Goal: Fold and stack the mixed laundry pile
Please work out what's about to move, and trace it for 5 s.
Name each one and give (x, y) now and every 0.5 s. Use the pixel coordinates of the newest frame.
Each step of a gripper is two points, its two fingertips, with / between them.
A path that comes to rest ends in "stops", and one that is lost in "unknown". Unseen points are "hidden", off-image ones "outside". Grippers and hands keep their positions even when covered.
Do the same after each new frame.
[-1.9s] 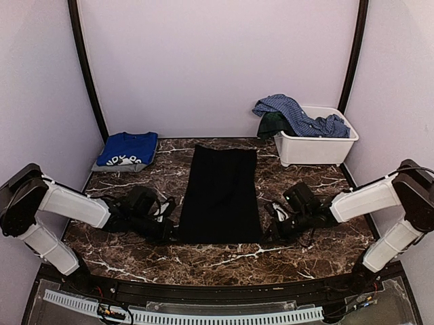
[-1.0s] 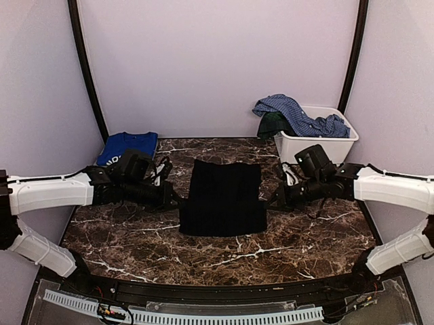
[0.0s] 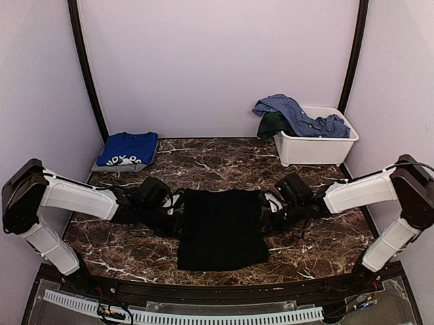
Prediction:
black t-shirt with blue logo: (223, 230) (223, 222) (223, 226) (223, 241) (223, 245) (223, 245) (223, 245) (224, 242) (223, 236) stops
robot's left gripper: (190, 232)/(190, 232) (187, 208)/(187, 208) (184, 221)/(185, 221) (169, 214)/(182, 217) (208, 218)/(211, 229) (222, 228)/(222, 239) (222, 236)/(222, 241) (224, 223)/(224, 223) (221, 201)/(222, 201) (215, 191)/(218, 199) (187, 201)/(193, 203)
robot's right gripper: (255, 231)/(255, 231) (258, 210)/(258, 210) (257, 219)/(257, 219) (263, 228)/(276, 226) (235, 190)/(241, 189) (221, 203)/(224, 203) (219, 210)/(222, 210) (218, 210)/(221, 210) (217, 212)/(219, 212) (228, 194)/(235, 193) (254, 201)/(260, 199)

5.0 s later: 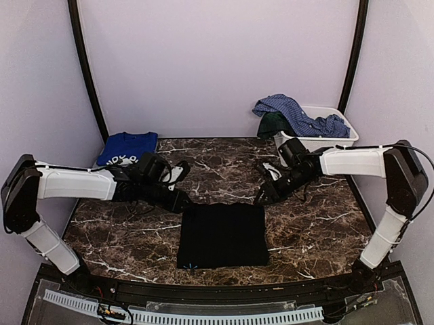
black t-shirt with blue logo: (223, 236) (223, 236) (224, 235) (224, 234) (224, 228) (224, 225) (224, 221) (224, 217) (221, 218) (218, 219) (216, 219)
robot's left gripper: (186, 203)/(193, 206) (189, 214)/(196, 214) (189, 214)/(197, 214) (193, 210)/(194, 210) (186, 199)/(187, 199) (185, 200)/(185, 200) (169, 192)/(184, 191) (167, 245)/(178, 245) (184, 248)/(193, 248) (184, 245)/(184, 245) (177, 249)/(179, 250)
robot's right gripper: (255, 203)/(261, 202) (252, 213)/(259, 212) (251, 211)/(259, 210) (257, 209)/(257, 209) (263, 195)/(263, 195) (261, 199)/(261, 199) (259, 181)/(271, 181) (268, 239)/(277, 239) (255, 245)/(262, 245) (263, 244)/(263, 244) (270, 248)/(272, 248)

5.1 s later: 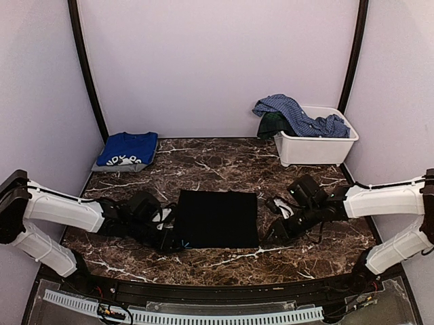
black t-shirt with blue logo: (216, 219) (216, 219) (216, 219) (222, 213) (223, 213) (223, 213) (223, 213) (223, 213) (218, 214) (209, 218) (199, 219)
robot's left gripper: (174, 247)/(182, 248) (183, 228)/(194, 228) (190, 235)/(199, 231) (159, 214)/(177, 207) (145, 218)/(164, 205) (146, 224)/(166, 211) (148, 226)/(167, 213) (152, 228)/(170, 214) (163, 227)/(178, 210) (181, 225)/(191, 208) (172, 213)/(173, 212)
robot's right gripper: (264, 242)/(269, 241) (219, 227)/(228, 228) (226, 235)/(233, 238) (240, 224)/(249, 225) (199, 238)/(205, 231) (186, 255)/(191, 247) (190, 246)/(190, 246) (188, 236)/(188, 236) (186, 234)/(186, 234) (171, 226)/(171, 225) (168, 241)/(180, 225)

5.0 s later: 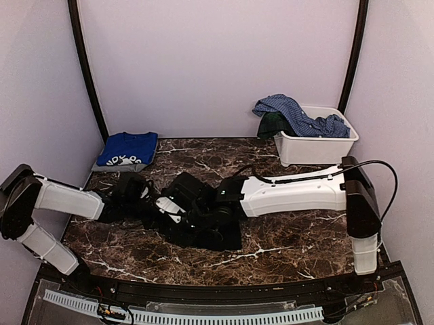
black t-shirt with blue logo: (201, 220) (153, 201) (114, 190) (172, 215) (188, 216) (188, 216) (188, 216) (210, 212) stops
robot's left gripper: (174, 215)/(175, 214) (127, 186)/(128, 186) (116, 167)/(118, 168) (199, 213)/(203, 214) (218, 201)/(237, 199) (157, 198)/(172, 189) (147, 196)/(163, 187) (145, 205)/(161, 196) (154, 223)/(164, 217) (165, 240)/(176, 234) (172, 239)/(172, 239)
robot's right gripper: (168, 239)/(177, 226) (207, 203)/(226, 189) (231, 205)/(249, 192) (250, 209)/(269, 200) (259, 204)/(276, 199) (224, 205)/(236, 203) (222, 205)/(225, 204) (247, 204)/(247, 204) (246, 189)/(256, 186) (250, 231)/(261, 228) (253, 235)/(254, 235)

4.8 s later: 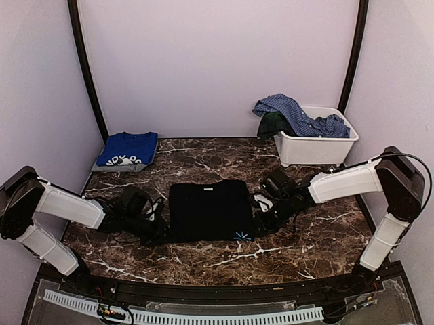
black t-shirt with blue logo: (210, 212) (205, 213) (208, 214) (208, 214) (208, 214) (208, 214) (207, 213) (204, 216) (199, 219) (196, 212) (181, 182)
robot's left gripper: (175, 240)/(177, 239) (166, 241)/(168, 240) (145, 226)/(157, 218) (141, 225)/(152, 214) (140, 226)/(151, 215) (141, 228)/(152, 217) (146, 228)/(157, 211) (157, 228)/(169, 209) (168, 229)/(176, 216) (177, 204)/(177, 203) (165, 169)/(166, 169)
robot's right gripper: (252, 235)/(254, 234) (252, 233)/(252, 233) (240, 223)/(249, 218) (174, 250)/(180, 240) (169, 256)/(175, 246) (175, 244)/(175, 244) (173, 242)/(173, 242) (168, 240)/(168, 240) (162, 234)/(162, 234) (156, 233)/(166, 223) (203, 217)/(215, 206)

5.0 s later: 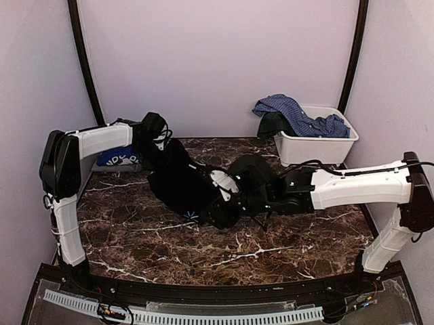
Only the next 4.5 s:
black t-shirt with blue logo: (182, 183) (168, 156) (149, 140) (143, 137) (137, 136) (131, 143) (127, 147) stops
robot's left gripper: (167, 171)/(168, 171) (155, 139)/(156, 140) (143, 126)/(144, 126) (139, 118)/(141, 118) (126, 118)/(127, 118) (111, 134)/(112, 134) (95, 149)/(106, 144) (92, 157)/(104, 148) (84, 128)/(94, 119) (109, 145)/(117, 138)
robot's right gripper: (200, 216)/(212, 206) (213, 221)/(227, 211) (213, 221)/(227, 211) (213, 221)/(227, 211) (210, 223)/(224, 213) (209, 225)/(222, 215) (208, 228)/(221, 218) (207, 229)/(219, 219) stops

